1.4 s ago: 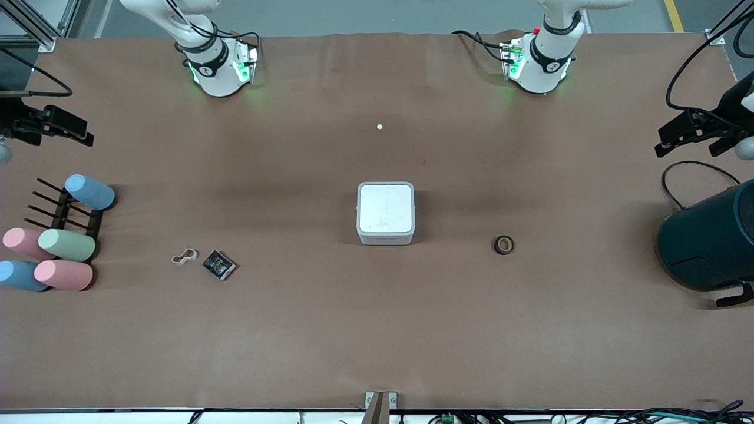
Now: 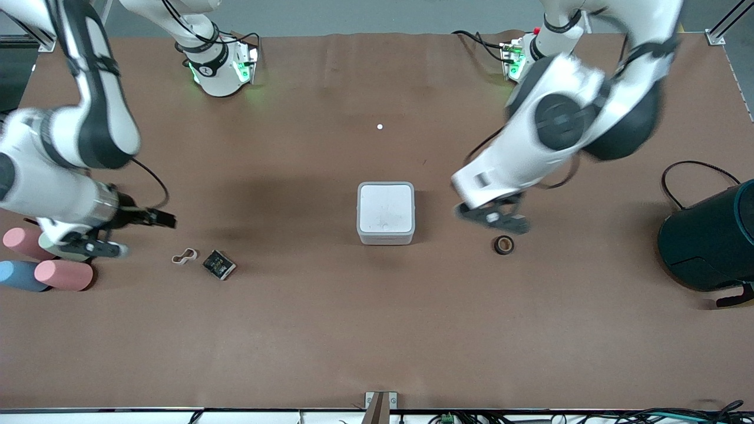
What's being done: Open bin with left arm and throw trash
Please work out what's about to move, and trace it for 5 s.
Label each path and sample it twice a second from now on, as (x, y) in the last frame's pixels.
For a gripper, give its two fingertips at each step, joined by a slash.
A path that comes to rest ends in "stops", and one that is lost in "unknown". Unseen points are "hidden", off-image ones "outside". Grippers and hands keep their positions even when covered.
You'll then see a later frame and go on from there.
small black packet: (219, 265) (219, 265) (219, 265) (219, 265) (219, 265) (219, 265) (220, 264) (221, 263) (220, 265) (262, 261) (341, 234)
robot's left gripper: (466, 201)/(472, 202) (400, 224)/(400, 224) (382, 223)/(383, 223) (384, 227)/(385, 227) (454, 227)/(455, 227) (499, 250)/(524, 258) (487, 240)/(516, 252) (489, 239)/(518, 250) (495, 242)/(516, 250) (496, 247)/(513, 253) (489, 244)/(507, 251)
robot's right gripper: (141, 222)/(175, 226) (193, 241)/(219, 255) (203, 247)/(224, 265) (207, 257)/(227, 276) (208, 260)/(228, 278) (209, 260)/(229, 277) (214, 262)/(228, 274) (224, 261)/(230, 265) (219, 264)/(223, 268) (266, 261)/(269, 266) (341, 238)/(342, 239)

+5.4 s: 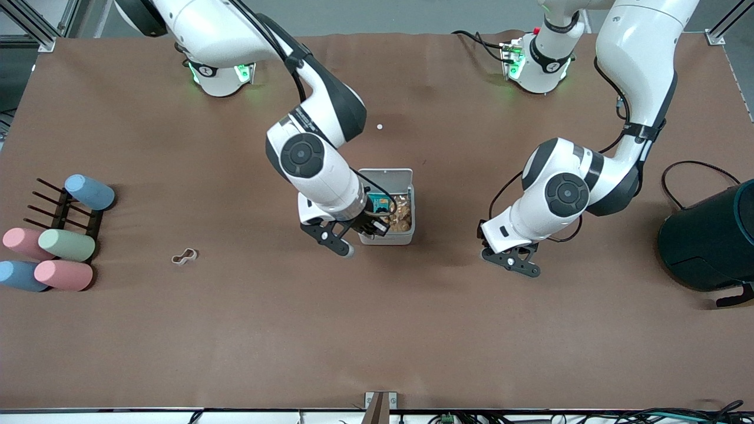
robot's left gripper: (484, 243)/(502, 249) (482, 242)/(500, 248) (473, 240)/(491, 246) (446, 232)/(465, 237) (409, 221)/(427, 224) (396, 217)/(414, 220) (395, 216)/(413, 220) (396, 217)/(413, 220) (394, 216)/(412, 219) (387, 213)/(420, 219) (400, 220)/(434, 224)
robot's right gripper: (375, 229)/(377, 230) (383, 220)/(388, 222) (377, 213)/(398, 221) (369, 212)/(393, 222) (311, 212)/(334, 226) (209, 239)/(231, 253) (182, 242)/(204, 260) (178, 240)/(195, 263) (184, 240)/(197, 262) (186, 252)/(190, 259) (193, 262)/(194, 264)

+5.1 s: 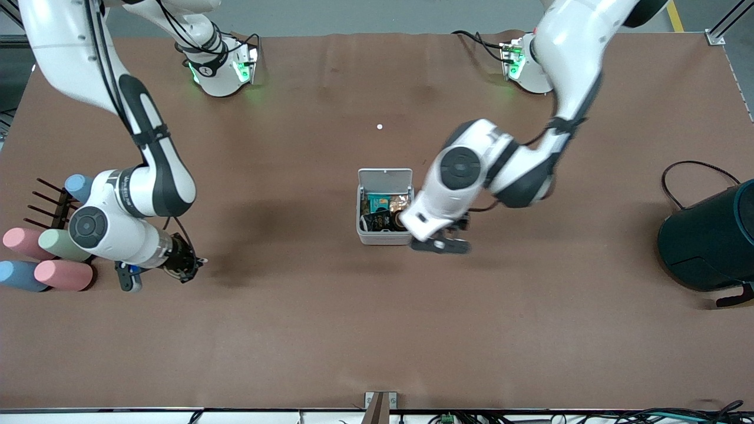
twisted white rubber band: (192, 267) (286, 249) (359, 226) (385, 217) stops
robot's left gripper: (413, 228)/(449, 230) (525, 239)/(567, 233) (607, 187)/(657, 184) (640, 146)/(691, 144) (659, 149)/(711, 147) (651, 157)/(700, 156) (650, 165)/(700, 164) (649, 157)/(699, 156) (652, 155)/(702, 154) stops
robot's right gripper: (199, 263)/(200, 265) (290, 250)/(291, 252) (366, 223)/(367, 225) (390, 214)/(392, 215) (391, 211)/(394, 215) (386, 210)/(396, 220) (372, 201)/(387, 216) (257, 191)/(275, 208) (98, 163)/(127, 173) (28, 124)/(75, 125) (40, 135)/(90, 133)

